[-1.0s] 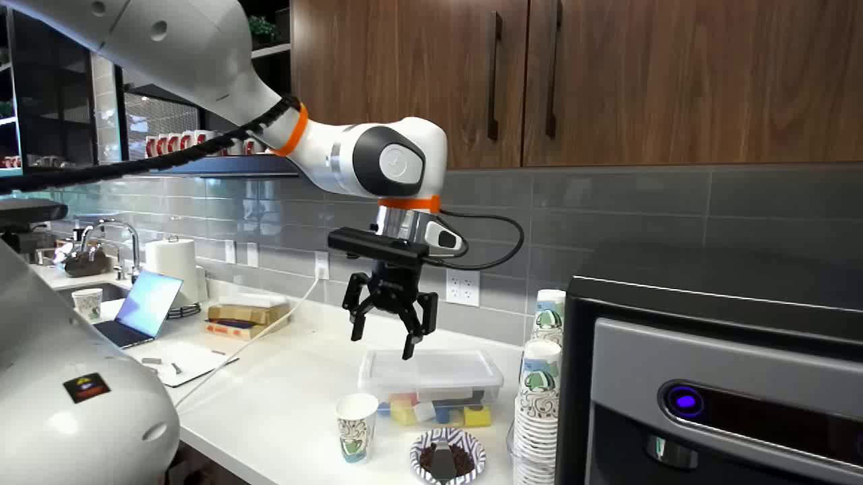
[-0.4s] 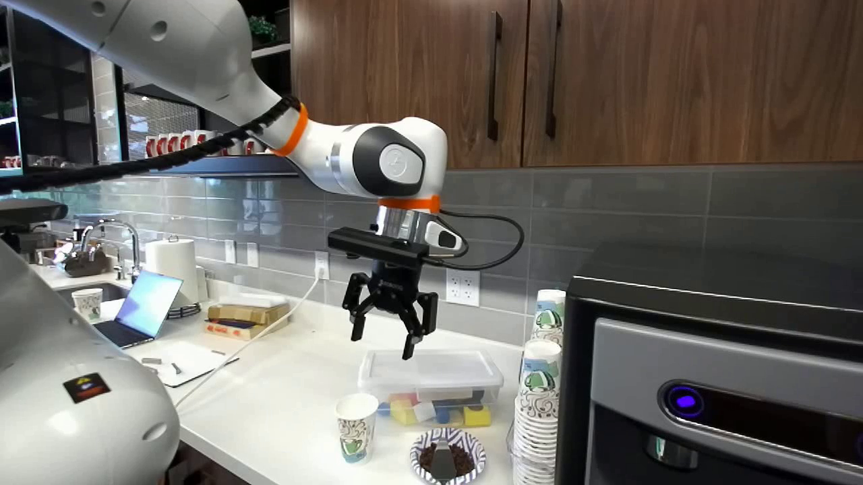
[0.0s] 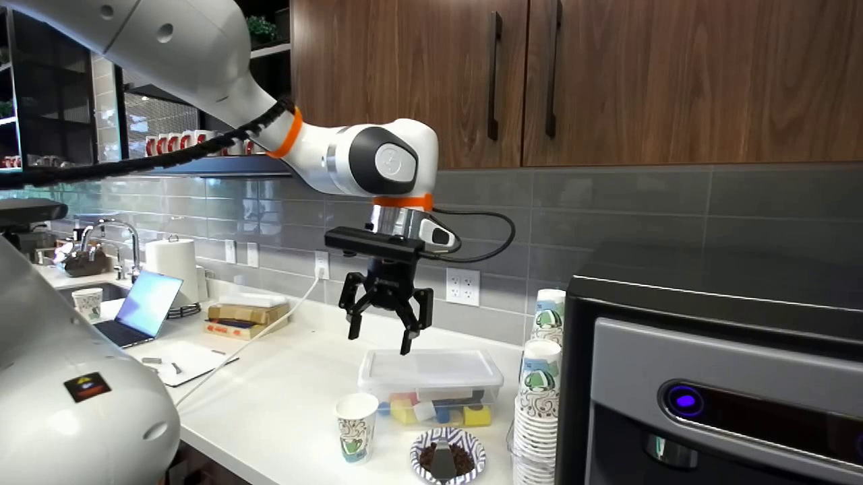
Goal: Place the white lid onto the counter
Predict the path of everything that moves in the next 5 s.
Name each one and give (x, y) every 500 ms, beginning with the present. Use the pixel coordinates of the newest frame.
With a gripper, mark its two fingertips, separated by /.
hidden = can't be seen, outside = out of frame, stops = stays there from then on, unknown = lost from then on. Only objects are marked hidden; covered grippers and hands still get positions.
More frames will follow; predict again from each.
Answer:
gripper: (405, 354)/(357, 341) (406, 327)/(360, 332) (410, 329)/(369, 340) (395, 334)/(358, 343) (385, 342)/(350, 350) (390, 356)/(355, 366) (389, 362)/(355, 371) (386, 368)/(368, 373) (387, 367)/(375, 371) (388, 361)/(377, 365) (376, 350)/(365, 356)

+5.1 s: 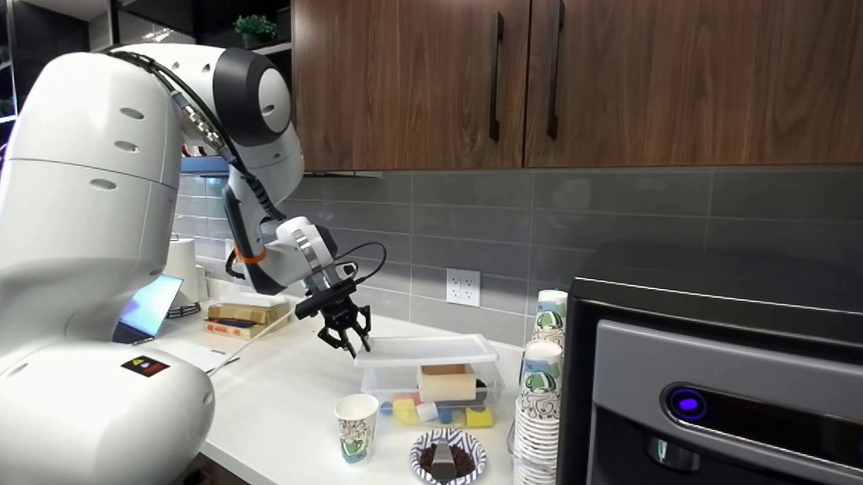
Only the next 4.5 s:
translucent white lid: (425, 349) (403, 350) (381, 351) (363, 354) (345, 361) (341, 366) stops
gripper: (370, 349)/(359, 355) (353, 346)/(342, 353) (329, 349)/(317, 356) (311, 352)/(300, 360) (300, 368)/(289, 375) (293, 382)/(282, 388) (293, 366)/(279, 374) (320, 341)/(290, 357) (356, 317)/(324, 332) (372, 328)/(338, 341)

